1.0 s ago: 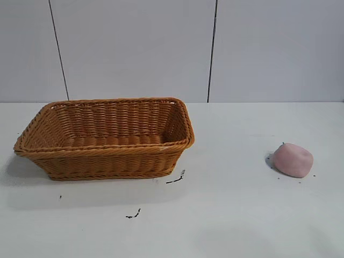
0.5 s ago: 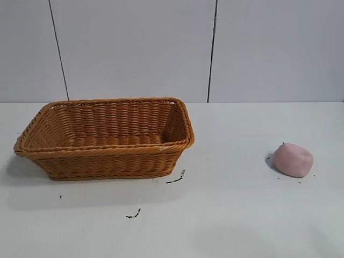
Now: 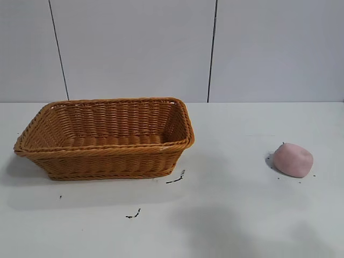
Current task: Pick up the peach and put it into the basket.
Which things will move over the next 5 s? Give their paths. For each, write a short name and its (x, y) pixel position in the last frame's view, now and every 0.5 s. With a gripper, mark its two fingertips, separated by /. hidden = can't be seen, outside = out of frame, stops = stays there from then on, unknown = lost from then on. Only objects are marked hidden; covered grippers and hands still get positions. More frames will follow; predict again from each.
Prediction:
pink peach: (293, 160) (293, 160) (293, 160) (293, 160) (293, 160) (293, 158) (297, 110) (282, 62) (179, 65) (131, 118) (123, 135)
black gripper: outside (322, 111)/(343, 107) (271, 133)/(323, 130) (266, 162)/(316, 157) (265, 169)/(314, 165) (282, 165)/(303, 155) (290, 117)/(305, 105) (274, 68)/(290, 56) (173, 71)/(187, 59) (126, 123)/(141, 111) (114, 119)/(157, 106)

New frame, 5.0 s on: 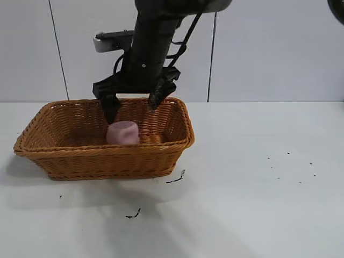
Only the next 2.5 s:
black gripper: (110, 124)/(153, 110) (159, 66)/(202, 60) (253, 60)/(298, 60) (273, 40)/(322, 41) outside outside

